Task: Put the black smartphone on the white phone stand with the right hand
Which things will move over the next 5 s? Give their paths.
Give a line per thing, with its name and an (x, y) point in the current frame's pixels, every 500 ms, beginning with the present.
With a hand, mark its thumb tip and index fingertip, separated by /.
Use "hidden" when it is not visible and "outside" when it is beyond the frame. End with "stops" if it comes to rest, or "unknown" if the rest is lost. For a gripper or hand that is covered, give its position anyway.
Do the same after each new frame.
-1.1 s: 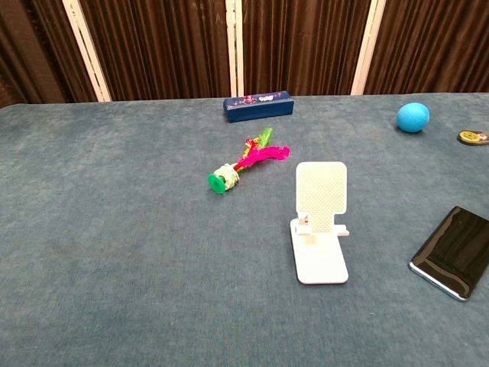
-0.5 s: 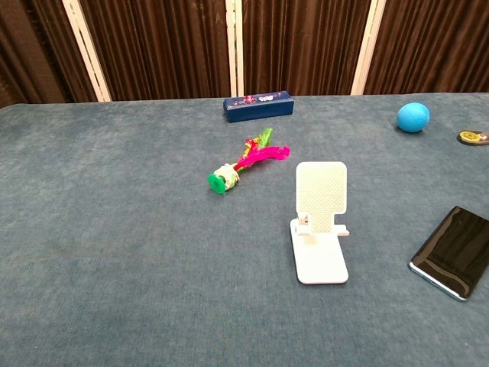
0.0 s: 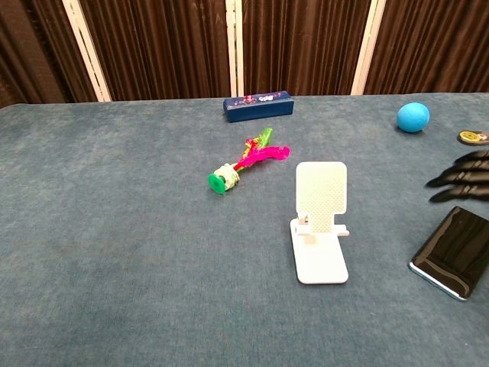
black smartphone: (458, 250) (458, 250) (458, 250) (462, 247) (470, 223) (460, 158) (398, 130) (350, 142) (330, 154) (324, 158) (326, 165)
right robot hand: (487, 180)/(454, 162) (487, 210)/(420, 190) (487, 221)/(418, 202) (487, 222)/(424, 206) (487, 197)/(448, 180) (483, 134)/(439, 114) (429, 113)/(362, 95) (378, 135)/(299, 122) (357, 152)/(271, 144) (351, 157)/(261, 153) (353, 163)/(265, 161)

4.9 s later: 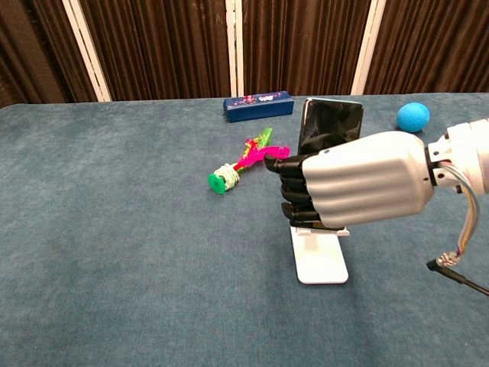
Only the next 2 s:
right robot hand: (353, 163)/(265, 161) (355, 165)/(264, 162) (355, 167)/(251, 169) (358, 164)/(253, 166) (374, 149)/(273, 146)

